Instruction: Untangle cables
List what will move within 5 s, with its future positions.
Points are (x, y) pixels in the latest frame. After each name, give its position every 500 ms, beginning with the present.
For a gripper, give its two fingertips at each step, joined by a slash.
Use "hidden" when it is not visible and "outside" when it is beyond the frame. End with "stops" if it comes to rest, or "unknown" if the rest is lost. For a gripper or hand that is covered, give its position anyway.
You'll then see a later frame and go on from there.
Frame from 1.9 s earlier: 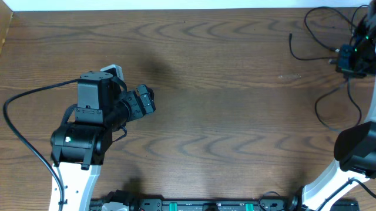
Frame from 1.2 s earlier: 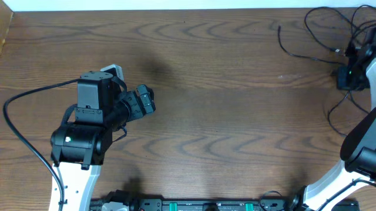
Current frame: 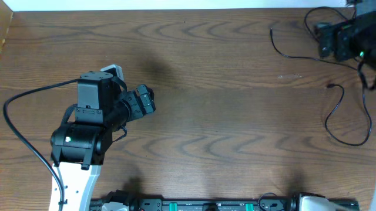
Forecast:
robot's right gripper: (311, 28)/(357, 12) (269, 67)/(310, 43) (271, 111)/(307, 96) (274, 122)/(310, 109) (279, 128)/(316, 112) (287, 141)/(326, 121) (285, 149)/(323, 129) (271, 131)/(307, 114) (265, 124)/(298, 109) (260, 118)/(292, 103) (254, 113)/(285, 99)

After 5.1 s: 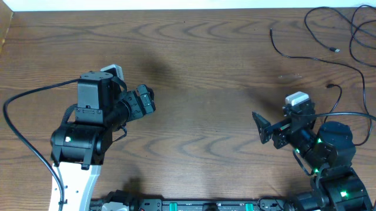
robot's right gripper: (254, 112)/(284, 98) (254, 108)/(285, 94) (256, 106)/(287, 93) (261, 105)/(292, 94) (271, 103)/(302, 93) (273, 111)/(306, 99) (273, 118)/(307, 106) (272, 123)/(306, 111) (272, 127)/(306, 114) (269, 128)/(302, 116) (267, 127)/(298, 116)

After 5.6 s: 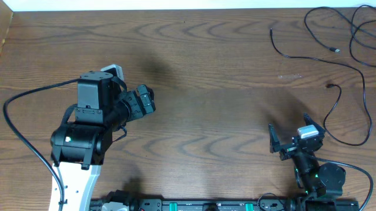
robot's left gripper: (122, 103)/(151, 93) (122, 103)/(151, 93) (122, 103)/(151, 93) (122, 103)/(151, 93) (122, 103)/(151, 93) (122, 103)/(151, 93) (122, 102)/(151, 92) (122, 94)/(151, 84) (102, 89)/(135, 80) (79, 115)/(115, 106) (78, 132)/(114, 124)

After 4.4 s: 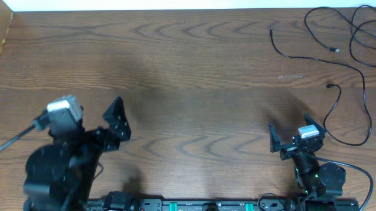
robot's left gripper: (82, 109)/(118, 100) (77, 130)/(113, 122) (85, 141)/(121, 134) (76, 150)/(112, 139) (79, 165)/(110, 152) (87, 137)/(116, 126) (100, 126)/(125, 116) (102, 124)/(129, 116) stops
robot's right gripper: (271, 124)/(303, 115) (271, 124)/(303, 115) (271, 124)/(303, 115) (271, 124)/(303, 115) (271, 124)/(303, 115) (271, 124)/(303, 115) (271, 124)/(303, 115) (271, 124)/(303, 115) (271, 124)/(303, 115) (277, 122)/(310, 115) (286, 117)/(318, 117)

